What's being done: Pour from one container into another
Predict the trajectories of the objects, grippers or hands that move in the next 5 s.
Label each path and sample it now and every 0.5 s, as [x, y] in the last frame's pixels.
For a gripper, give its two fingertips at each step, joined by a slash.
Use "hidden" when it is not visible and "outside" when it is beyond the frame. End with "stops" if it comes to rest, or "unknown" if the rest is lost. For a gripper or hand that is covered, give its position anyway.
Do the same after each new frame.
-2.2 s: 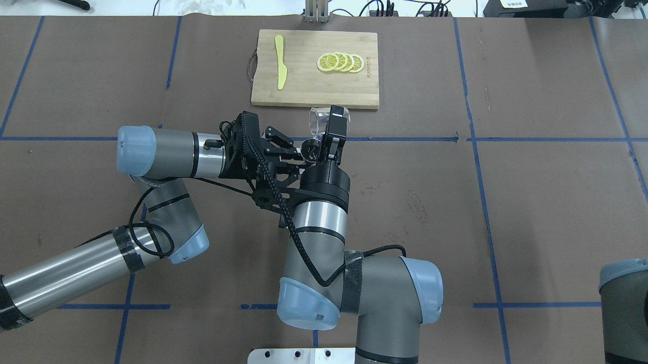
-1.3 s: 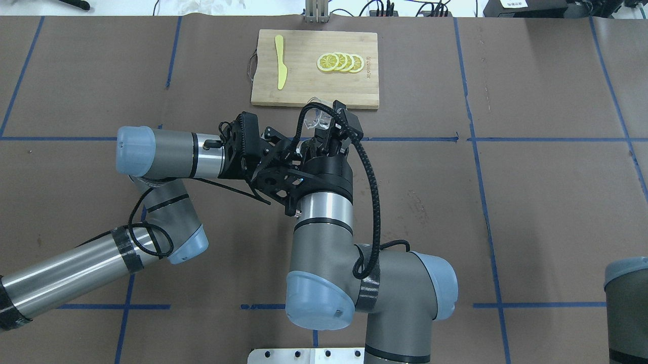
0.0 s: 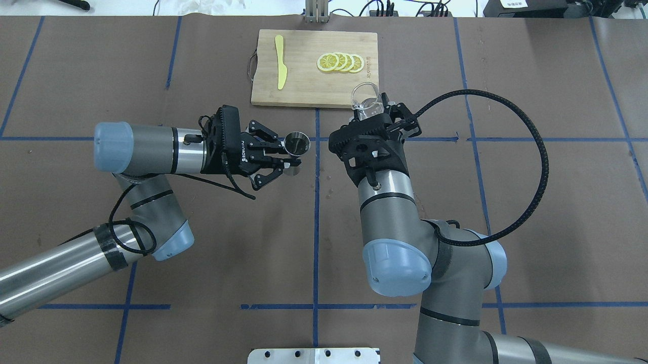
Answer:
steel double-cone jigger: [295, 153] [239, 144] [174, 145] [104, 167] [84, 182] [72, 199] [80, 222] [65, 230] [75, 231] [80, 232] [85, 233]
robot's left gripper: [299, 151]/[300, 160] [256, 138]/[258, 147] [177, 139]/[179, 148] [101, 160]/[104, 169] [65, 168]/[69, 176] [83, 194]/[86, 202] [88, 217]/[93, 223] [70, 222]/[78, 227] [77, 223]/[86, 227] [82, 225]/[90, 230] [89, 226]/[97, 231]

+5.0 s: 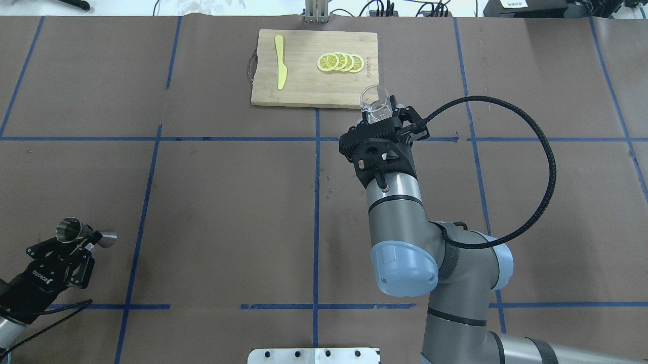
steel double-cone jigger: [85, 234] [85, 223] [90, 215] [97, 212] [104, 213] [110, 213] stops
robot's left gripper: [89, 225]/[97, 230] [88, 215]/[95, 220] [92, 208]/[99, 213] [100, 203]/[107, 209] [108, 206]/[115, 212] [115, 207]/[121, 212] stops

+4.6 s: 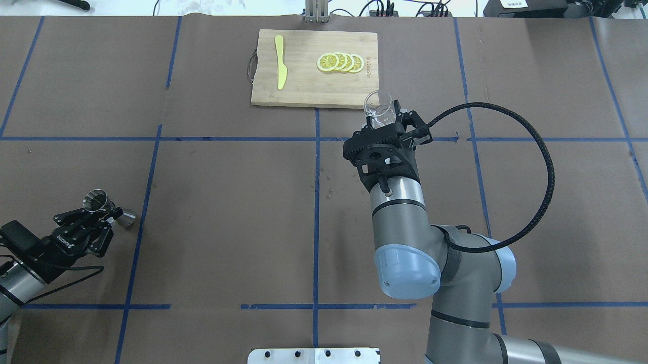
robot's left gripper: [113, 202]/[120, 207] [115, 203]/[122, 207] [120, 203]/[126, 208] [119, 203]/[126, 208] [119, 203]/[126, 208] [119, 203]/[126, 208] [119, 203]/[126, 208] [120, 204]/[126, 209] [118, 204]/[129, 212] [113, 202]/[131, 215] [102, 195]/[131, 216]

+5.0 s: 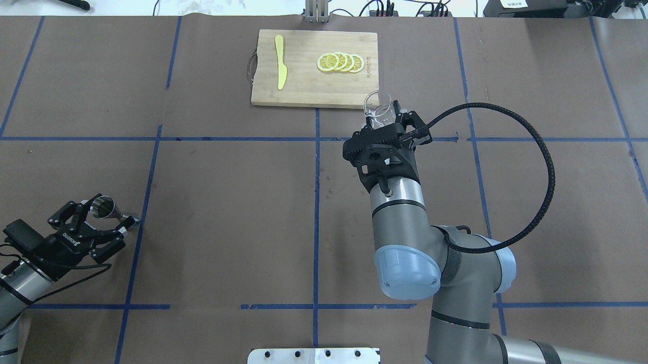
small clear glass cup: [380, 108] [380, 107] [379, 107] [378, 109] [378, 110] [378, 110] [377, 111] [377, 111] [377, 112] [388, 116] [407, 124]
robot's left gripper: [102, 194]/[131, 215] [95, 186]/[124, 206] [72, 169]/[102, 194] [38, 136]/[67, 166] [1, 117]/[30, 146] outside outside outside outside outside outside
robot's right gripper: [371, 109]/[396, 100] [371, 108]/[395, 99] [369, 108]/[394, 99] [369, 109]/[393, 100] [369, 110]/[393, 101] [369, 110]/[393, 101] [369, 112]/[393, 102] [369, 112]/[393, 103] [368, 112]/[393, 103] [368, 113]/[393, 104] [398, 123]/[423, 115]

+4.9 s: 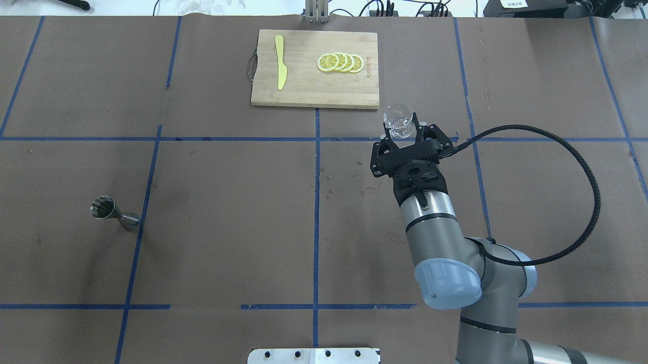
small clear glass cup: [399, 120] [442, 137] [483, 153] [485, 165] [494, 176] [506, 186] [505, 196] [504, 198] stops
robot's right gripper: [389, 120]/[414, 113] [440, 134]/[464, 127] [469, 149]/[491, 144] [468, 161]/[490, 155] [479, 175]/[500, 171] [491, 183]/[511, 180] [488, 192]/[508, 190] [487, 195]/[507, 192] [486, 196]/[506, 193] [482, 199]/[512, 195] [479, 200]/[516, 195]

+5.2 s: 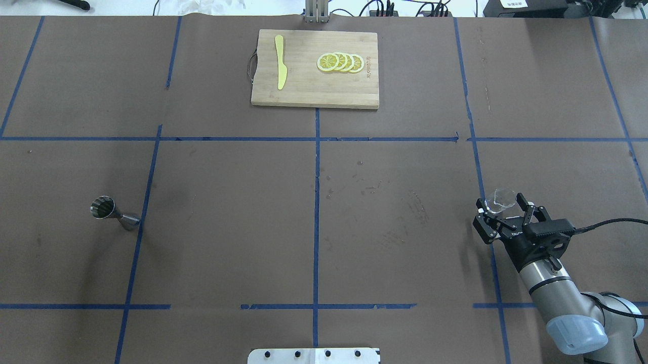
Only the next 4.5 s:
robot's right gripper: [479, 197]/[516, 193] [480, 186]/[519, 179] [485, 153]/[525, 145] [516, 126]/[558, 115] [609, 111]/outside outside outside outside outside outside

